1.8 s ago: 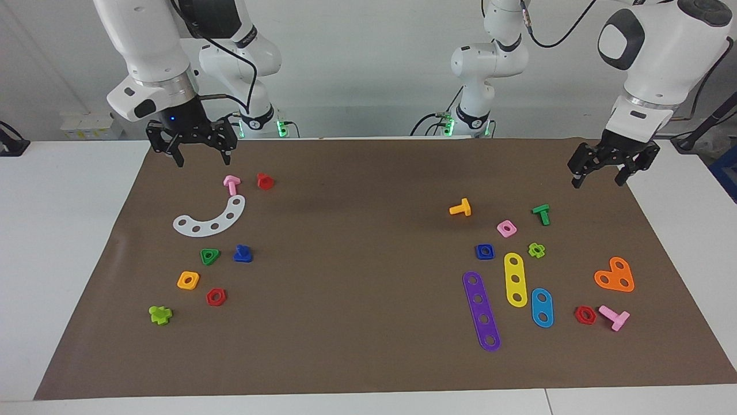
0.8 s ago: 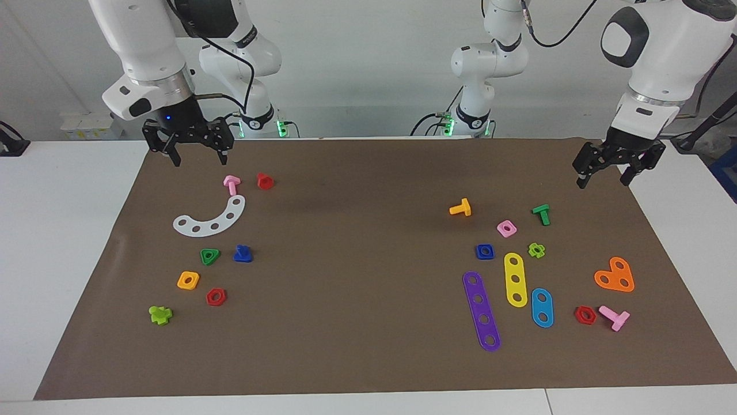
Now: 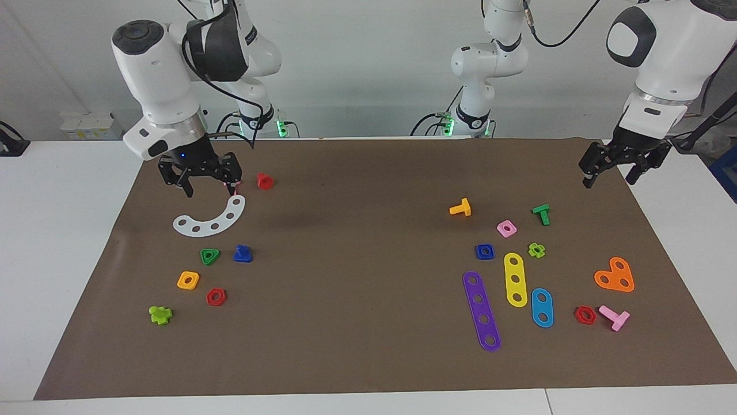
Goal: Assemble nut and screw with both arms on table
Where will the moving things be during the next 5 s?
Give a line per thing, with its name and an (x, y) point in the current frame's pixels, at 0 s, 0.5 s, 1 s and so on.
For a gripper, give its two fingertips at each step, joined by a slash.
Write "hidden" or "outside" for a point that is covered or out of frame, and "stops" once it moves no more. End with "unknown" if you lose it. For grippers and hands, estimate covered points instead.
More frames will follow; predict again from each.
blue screw with triangular head: (243, 254) (243, 254) (243, 254) (243, 254) (244, 254) (256, 253) (309, 241) (349, 235) (360, 237) stops
robot's left gripper: (591, 184)/(631, 180) (591, 184)/(631, 180) (590, 185)/(630, 181) (588, 185)/(628, 181) (571, 197)/(610, 194) (533, 216)/(570, 214) (504, 232)/(537, 231) (482, 242)/(512, 242) (474, 252)/(502, 253) (477, 254)/(497, 255) (480, 254)/(495, 255)
robot's right gripper: (192, 194)/(231, 192) (204, 228)/(238, 227) (216, 252)/(244, 251) (225, 255)/(249, 254) (234, 254)/(245, 254) (249, 252)/(256, 252) (310, 238)/(316, 238) (346, 232)/(353, 233) (359, 236)/(365, 237) (339, 231)/(366, 236) (290, 213)/(325, 221)

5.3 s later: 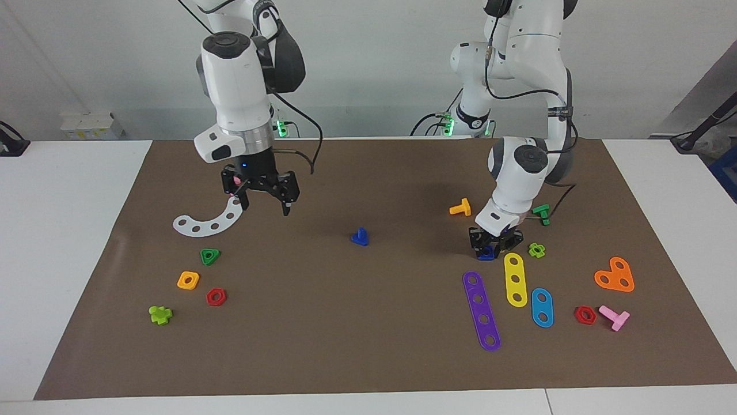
blue square nut: (486, 252) (459, 254) (384, 237) (365, 226) (359, 223) (360, 224) (363, 227) stops
robot's left gripper: (480, 255)/(495, 256) (448, 257)/(464, 258) (376, 239)/(392, 240) (355, 229)/(370, 231) (351, 225)/(366, 228) (352, 227)/(367, 229) (354, 229)/(369, 231) (356, 229)/(370, 231) (350, 228)/(379, 232) (450, 238)/(484, 233) (555, 205)/(588, 199)
robot's right gripper: (248, 208)/(286, 213) (196, 194)/(236, 197) (178, 180)/(221, 181) (175, 175)/(218, 175) stops

